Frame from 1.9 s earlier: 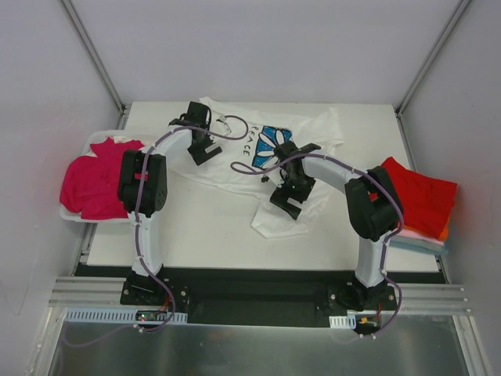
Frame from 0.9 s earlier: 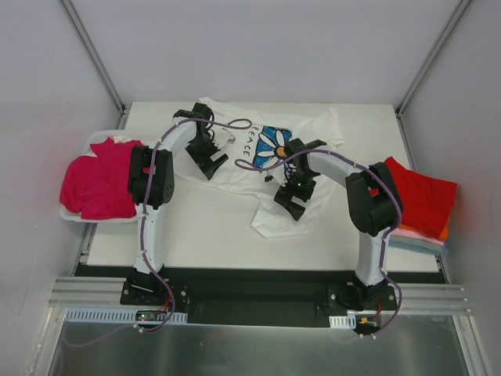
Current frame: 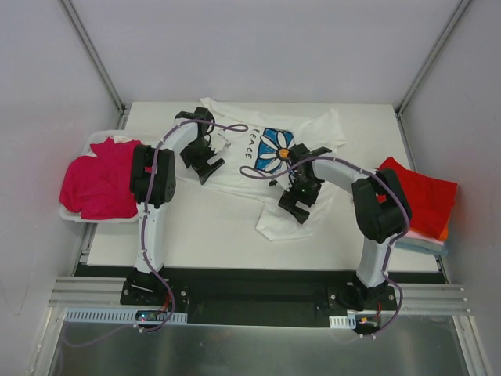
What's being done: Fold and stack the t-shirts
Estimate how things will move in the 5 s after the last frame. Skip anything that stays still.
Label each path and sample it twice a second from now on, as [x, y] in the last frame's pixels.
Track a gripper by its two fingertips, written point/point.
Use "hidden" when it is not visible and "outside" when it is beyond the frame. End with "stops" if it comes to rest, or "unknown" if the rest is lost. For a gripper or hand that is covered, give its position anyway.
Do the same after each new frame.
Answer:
white t-shirt with daisy print: [266, 162] [266, 163] [265, 164] [265, 166] [265, 167] [265, 168] [269, 174] [273, 179] [274, 179] [274, 179] [275, 170]
robot's left gripper: [189, 167]/[203, 183] [186, 173]/[201, 189] [186, 172]/[201, 189] [187, 170]/[202, 188] [187, 171]/[202, 188] [189, 176]/[204, 193] [192, 183]/[207, 199] [198, 193]/[212, 210] [201, 190]/[216, 207] [205, 187]/[219, 205] [206, 182]/[220, 199]
robot's right gripper: [301, 222]/[309, 203] [315, 224]/[325, 203] [310, 213]/[321, 192] [294, 218]/[303, 198] [292, 221]/[301, 201] [295, 223]/[303, 203] [298, 227]/[307, 207] [312, 234]/[321, 214] [318, 217]/[329, 198] [321, 217]/[331, 199] [324, 204]/[334, 186]

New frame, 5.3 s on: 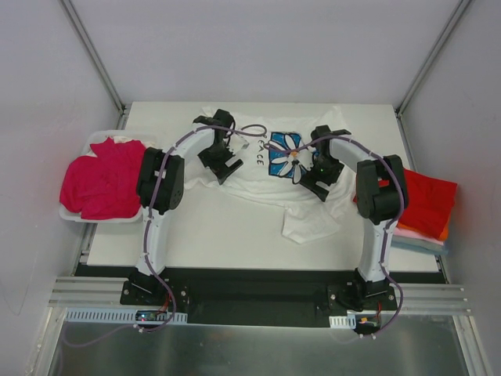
robot's left gripper: [207, 166]/[222, 183] [206, 161]/[221, 178] [207, 166]/[222, 187] [197, 179]/[212, 200] [187, 170]/[203, 189] [188, 169]/[203, 188] [182, 183]/[197, 201] [187, 190]/[194, 198] [189, 192]/[190, 193] [196, 190]/[196, 190] [199, 178]/[199, 179]
robot's right gripper: [323, 200]/[333, 182] [324, 196]/[335, 178] [305, 214]/[314, 190] [300, 239]/[307, 213] [294, 243]/[299, 220] [295, 237]/[297, 229] [296, 236]/[298, 229] [299, 233]/[299, 233] [303, 235]/[303, 235] [311, 227]/[311, 227] [320, 194]/[320, 194]

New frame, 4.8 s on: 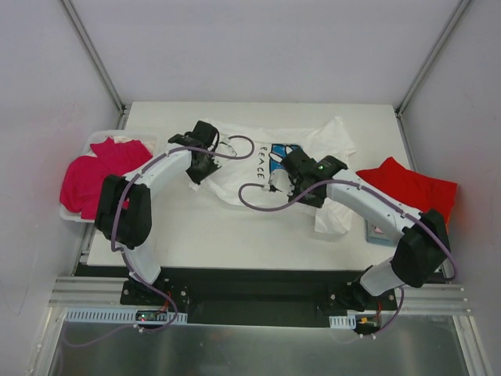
robot's left gripper: [198, 181]/[198, 181] [199, 170]/[200, 171] [200, 162]/[200, 163] [199, 163]/[199, 163] [198, 165]/[198, 166] [197, 165]/[198, 166] [197, 156]/[198, 157] [189, 144]/[196, 156] [186, 140]/[197, 156] stops
robot's right gripper: [316, 200]/[316, 200] [322, 187]/[322, 187] [322, 171]/[322, 171] [319, 170]/[319, 170] [318, 162]/[318, 162] [318, 161]/[319, 158] [322, 158]/[323, 156] [325, 158]/[327, 150] [329, 161]/[332, 150] [326, 169]/[331, 157] [330, 185]/[334, 174]

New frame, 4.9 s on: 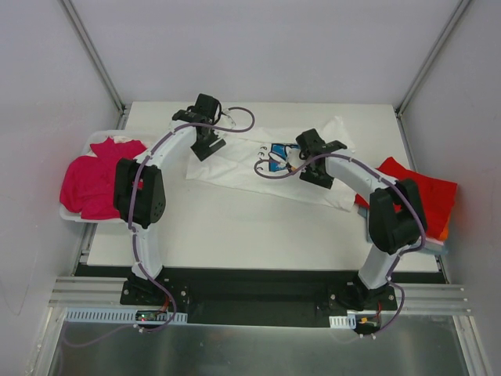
robot's left gripper: [189, 140]/[200, 156] [189, 140]/[201, 156] [189, 140]/[201, 157] [189, 142]/[200, 158] [189, 145]/[200, 161] [189, 140]/[201, 157] [193, 130]/[205, 146] [200, 124]/[216, 144] [207, 145]/[221, 163] [205, 164]/[219, 181] [203, 173]/[216, 190]
robot's right gripper: [330, 183]/[334, 172] [327, 185]/[331, 175] [328, 182]/[330, 178] [334, 168]/[334, 168] [346, 163]/[347, 160] [352, 156]/[360, 144] [352, 154]/[361, 141] [336, 158]/[351, 141] [318, 175]/[334, 161] [315, 184]/[331, 171] [314, 199]/[329, 186]

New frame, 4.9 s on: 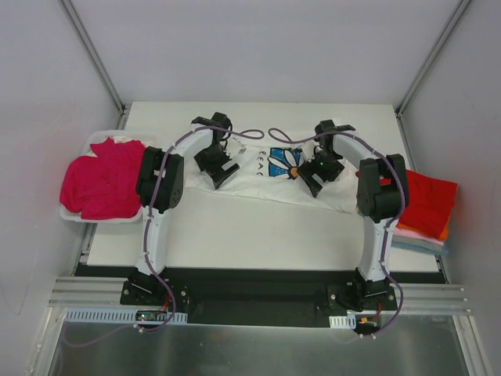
white t-shirt with daisy print: [274, 167] [269, 179] [267, 182] stops
robot's left gripper: [204, 171]/[218, 188] [195, 185]/[209, 202] [193, 177]/[209, 196] [202, 140]/[217, 160] [196, 143]/[212, 162] [195, 142]/[211, 161] [194, 142]/[209, 162] [190, 144]/[205, 163] [190, 138]/[205, 157] [190, 140]/[203, 158] [191, 142]/[200, 153]
robot's right gripper: [314, 196]/[329, 183] [313, 213]/[326, 197] [307, 205]/[320, 184] [317, 166]/[332, 146] [331, 161]/[347, 144] [330, 164]/[345, 153] [330, 167]/[341, 161] [331, 166]/[338, 163] stops

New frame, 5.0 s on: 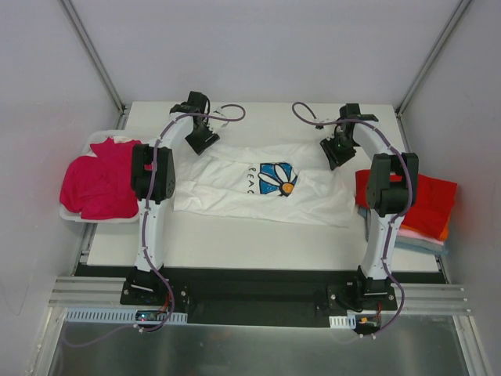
robot's left gripper: [191, 142]/[200, 153] [193, 146]/[196, 151] [194, 148]/[195, 149] [193, 133]/[193, 134] [196, 139]/[197, 140] [191, 139]/[191, 139] [189, 132]/[190, 133] [187, 143]/[188, 144] [182, 160]/[183, 161] [182, 165]/[183, 166] [185, 151]/[186, 152]
robot's right gripper: [332, 169]/[338, 165] [334, 170]/[336, 168] [335, 169]/[335, 169] [337, 161]/[337, 161] [337, 159]/[337, 159] [341, 157]/[341, 157] [343, 146]/[343, 146] [341, 154]/[341, 154] [342, 184]/[342, 184] [338, 192]/[338, 192] [339, 170]/[339, 170]

